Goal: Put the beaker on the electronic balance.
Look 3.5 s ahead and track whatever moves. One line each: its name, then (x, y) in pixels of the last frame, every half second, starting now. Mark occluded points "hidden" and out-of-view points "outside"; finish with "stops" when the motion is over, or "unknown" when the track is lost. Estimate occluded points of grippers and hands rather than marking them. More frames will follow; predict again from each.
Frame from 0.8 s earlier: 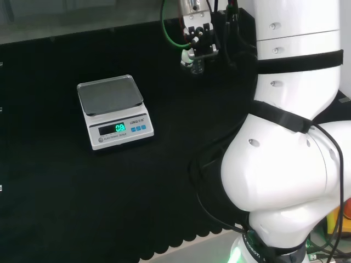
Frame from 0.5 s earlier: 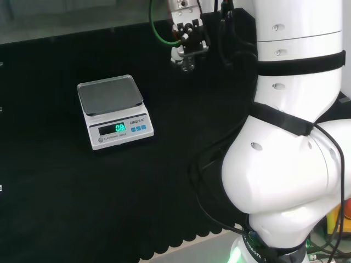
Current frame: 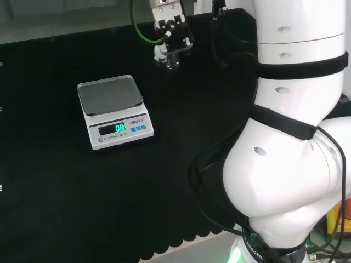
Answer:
clear glass beaker: (172, 59) (155, 62) (136, 69) (119, 75) (108, 84) (107, 90) stops
robot's hand: (165, 58) (148, 61) (130, 66) (112, 74) (100, 83) (100, 91) (100, 91) (96, 79)

